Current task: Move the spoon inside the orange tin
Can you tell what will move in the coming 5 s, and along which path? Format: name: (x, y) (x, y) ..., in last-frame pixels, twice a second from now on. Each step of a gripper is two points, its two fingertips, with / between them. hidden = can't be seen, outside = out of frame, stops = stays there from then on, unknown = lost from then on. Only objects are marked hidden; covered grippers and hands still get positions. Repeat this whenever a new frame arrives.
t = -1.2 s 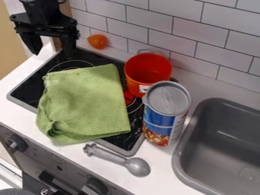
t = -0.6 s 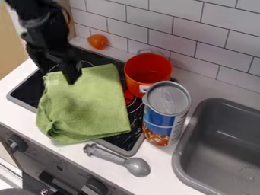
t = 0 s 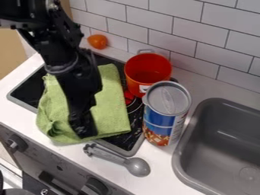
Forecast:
gray spoon: (119, 160) (119, 160) (120, 160) (120, 161) (120, 161) (124, 143) (112, 156) (96, 143) (91, 83) (111, 55) (135, 57)
blue food can: (165, 114) (165, 114) (165, 114) (165, 114) (165, 114) (169, 109) stops
black robot gripper: (82, 109)/(92, 136) (99, 128)/(95, 158) (102, 136)/(98, 160) (105, 144)/(102, 162) (108, 152)/(105, 164) (114, 138)/(112, 149) (100, 151)/(98, 161) (82, 139)/(80, 149) (77, 88)/(80, 93) (98, 64)/(104, 68) (122, 66)/(129, 69)

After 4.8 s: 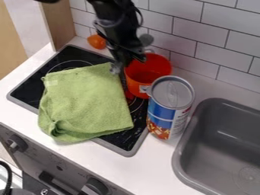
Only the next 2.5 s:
gray spoon: (132, 53) (138, 61) (139, 63) (140, 66) (141, 69) (142, 72)
black robot gripper: (120, 63)/(127, 66) (124, 68)/(131, 71) (124, 70)/(131, 73) (123, 72)/(131, 76) (119, 64)/(137, 74) (115, 55)/(144, 72)

